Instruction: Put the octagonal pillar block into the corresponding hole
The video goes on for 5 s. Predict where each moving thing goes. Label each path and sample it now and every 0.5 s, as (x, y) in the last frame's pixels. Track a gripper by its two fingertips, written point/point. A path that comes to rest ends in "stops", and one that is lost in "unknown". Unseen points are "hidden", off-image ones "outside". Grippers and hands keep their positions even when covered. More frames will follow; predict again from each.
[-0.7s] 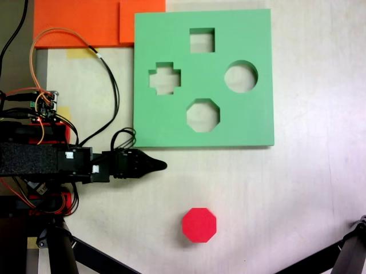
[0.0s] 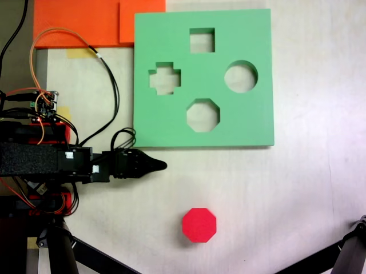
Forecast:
red octagonal pillar block: (199, 225) (199, 225) (199, 225) (199, 225) (199, 225) (199, 225) (199, 225) (198, 224) (201, 166) (206, 114) (203, 111)
black robot gripper: (166, 165)/(166, 166) (159, 172)/(159, 189) (156, 180)/(155, 211) (170, 194)/(166, 231) (184, 207)/(176, 252) (193, 210)/(187, 253) (202, 211)/(198, 249) (201, 210)/(196, 240) (200, 147)/(193, 181) (202, 95)/(202, 129) (200, 91)/(200, 124)

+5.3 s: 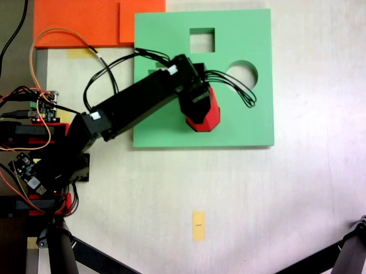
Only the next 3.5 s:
black robot gripper: (199, 88)/(199, 121) (200, 88)/(200, 122) (201, 90)/(205, 123) (202, 92)/(209, 129) (194, 98)/(203, 147) (166, 117)/(173, 155) (166, 150)/(169, 165) (166, 170)/(166, 171)

